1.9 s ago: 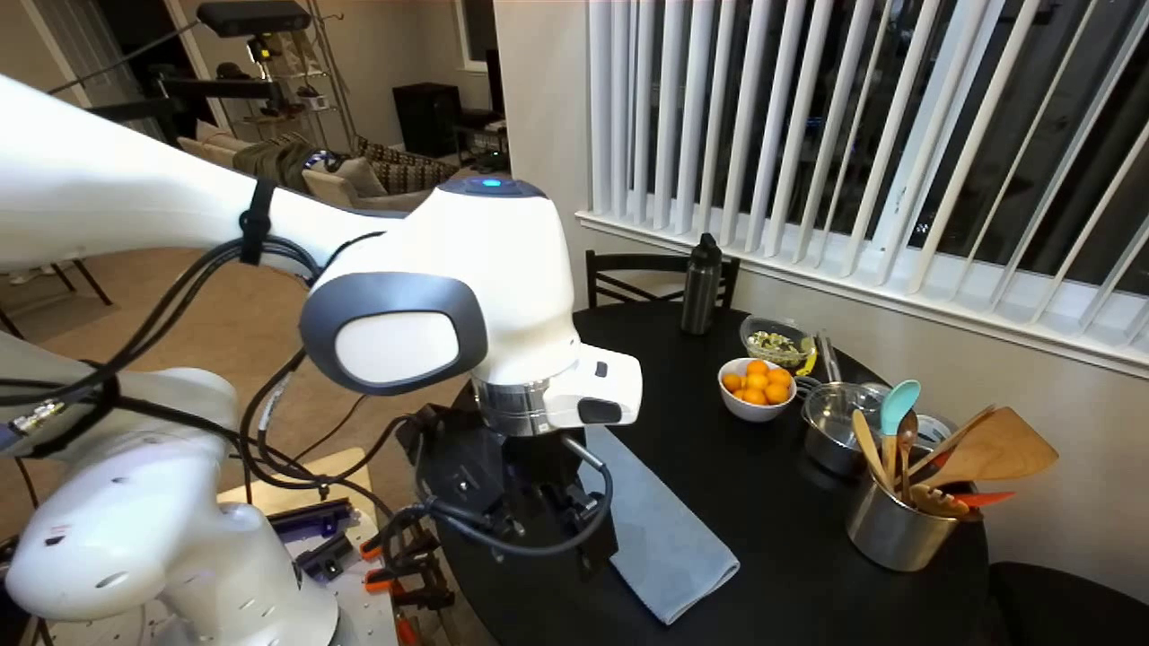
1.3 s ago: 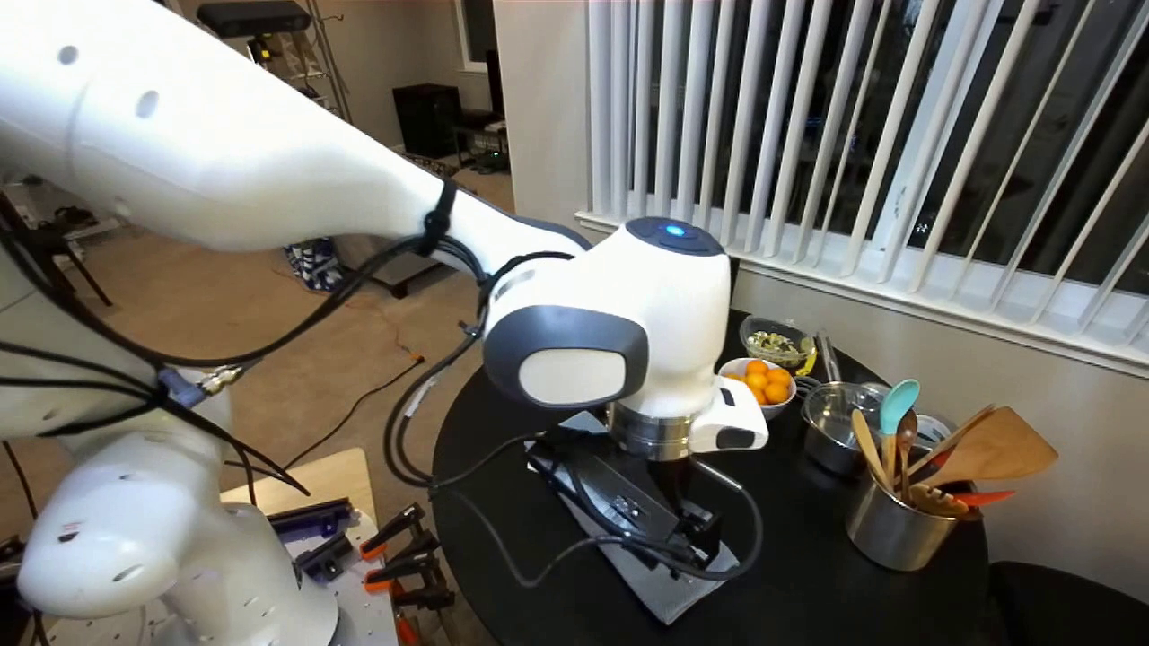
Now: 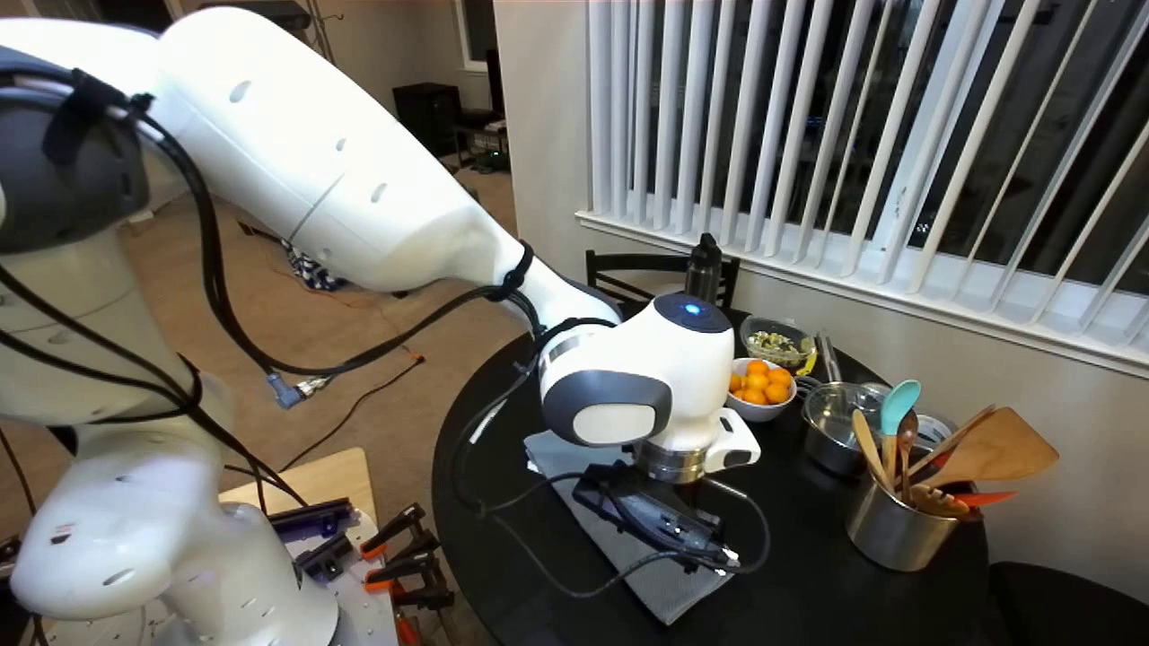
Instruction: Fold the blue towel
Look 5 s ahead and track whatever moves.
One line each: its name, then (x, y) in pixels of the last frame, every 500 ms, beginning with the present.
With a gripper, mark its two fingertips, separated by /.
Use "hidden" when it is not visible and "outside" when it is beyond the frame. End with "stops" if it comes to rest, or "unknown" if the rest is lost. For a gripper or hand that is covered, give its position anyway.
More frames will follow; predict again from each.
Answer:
gripper: (684, 568)/(624, 531) (762, 577)/(700, 545) (738, 592)/(687, 558) (726, 588)/(679, 552) (713, 599)/(670, 560) (710, 612)/(670, 568) (705, 610)/(669, 562) (694, 578)/(659, 534) (690, 586)/(659, 538) (677, 583)/(657, 551) (670, 577)/(666, 569)

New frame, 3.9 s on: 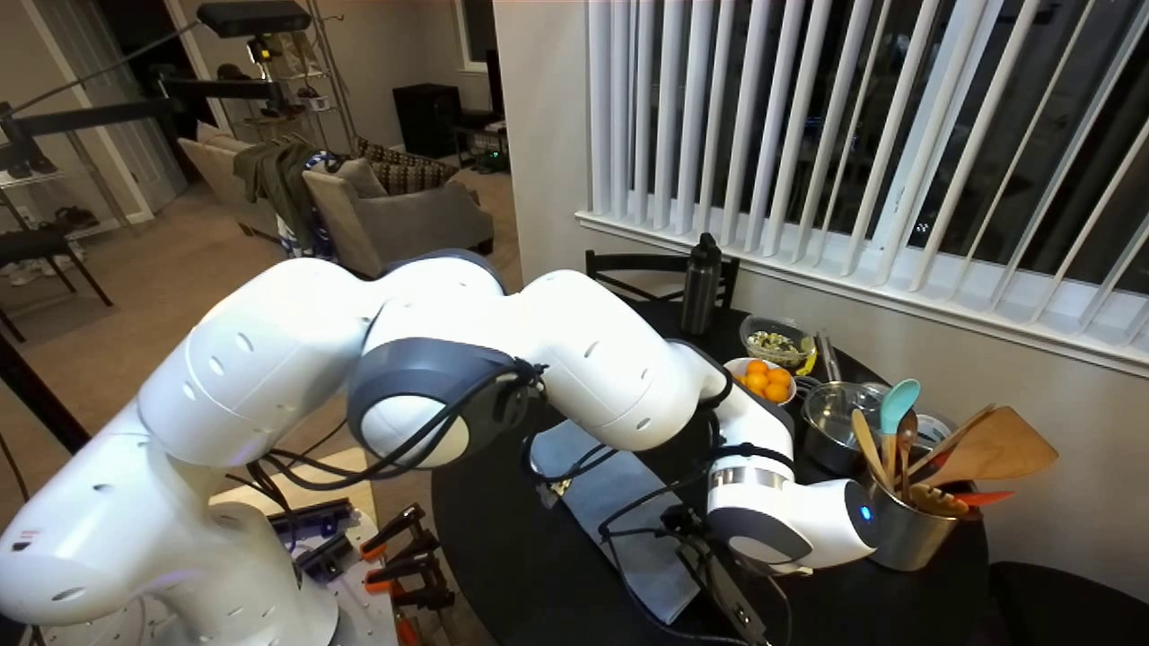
blue towel: (627, 510) (626, 508) (625, 507) (623, 504) (617, 496) (610, 489) (607, 484) (607, 484) (607, 483) (606, 478) (603, 463)
gripper: (692, 585)/(660, 537) (678, 584)/(656, 549) (671, 578)/(664, 567) (680, 578)/(678, 574) (675, 544)/(671, 539) (640, 480)/(637, 477) (617, 460)/(614, 458) (618, 461)/(615, 458) (622, 458)/(619, 456) (625, 456)/(622, 454) (605, 422)/(601, 420)

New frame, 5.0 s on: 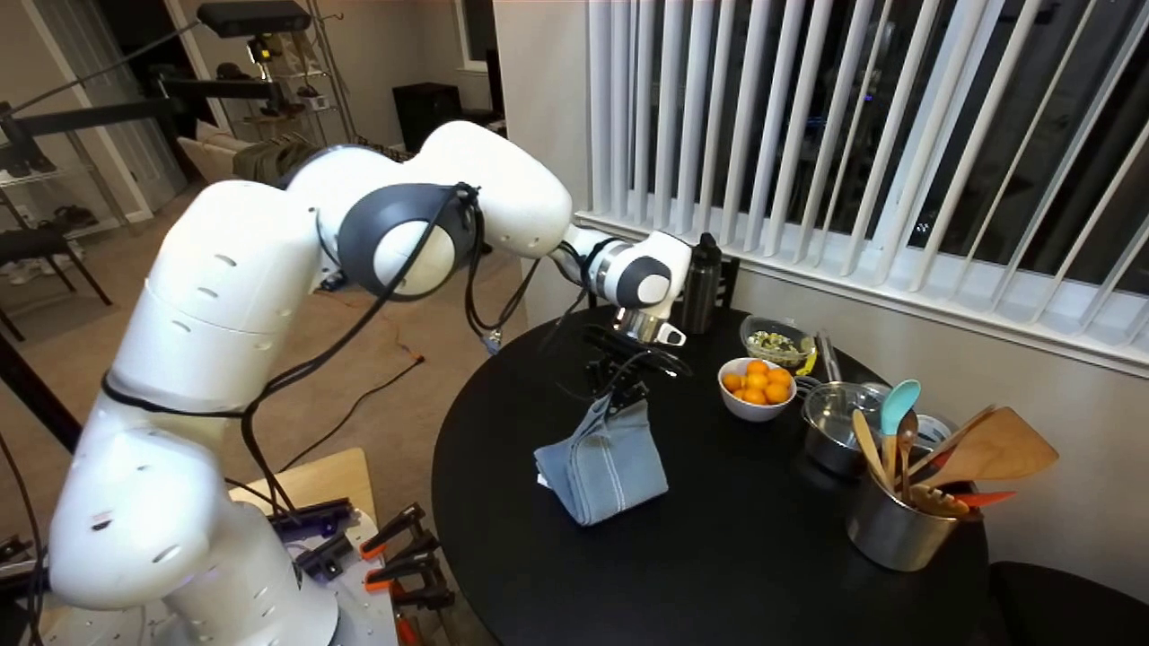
gripper: (605, 422)/(601, 420) (562, 442)/(558, 440) (570, 444)/(567, 442) (590, 441)/(587, 440) (587, 432)/(585, 431) (582, 424)/(580, 423) (591, 444)/(581, 436) (609, 438)/(584, 421) (598, 423)/(565, 405) (579, 422)/(544, 402) (578, 428)/(543, 405)

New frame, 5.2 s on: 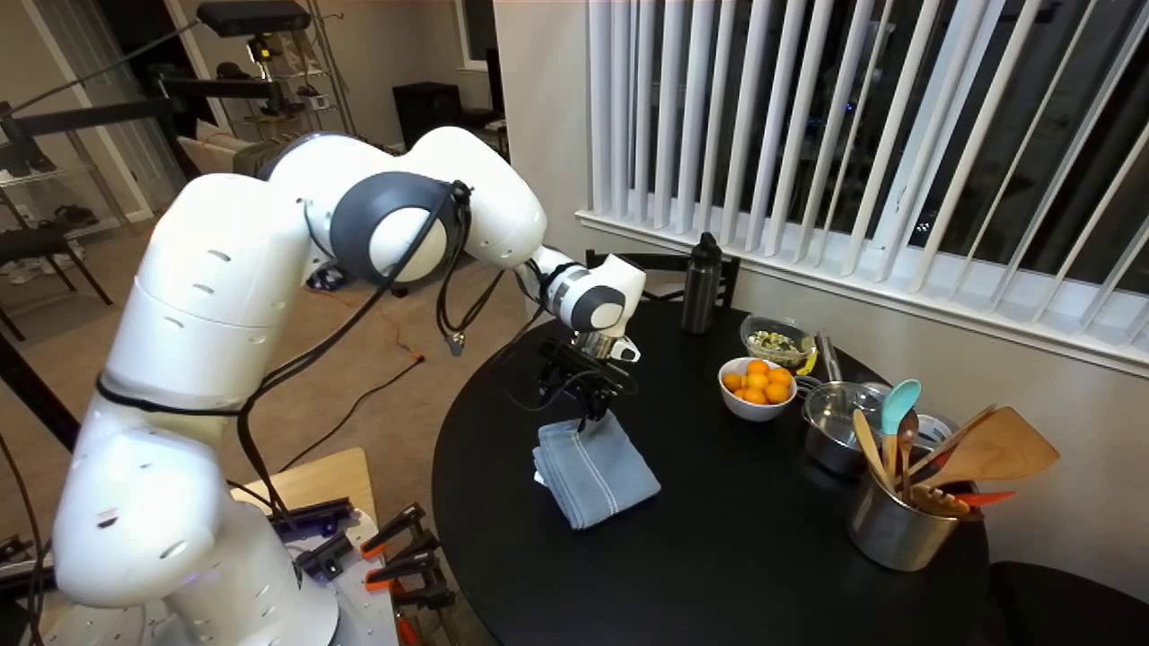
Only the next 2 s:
gripper: (580, 431)/(546, 408) (585, 434)/(552, 411) (571, 405)/(540, 381) stops

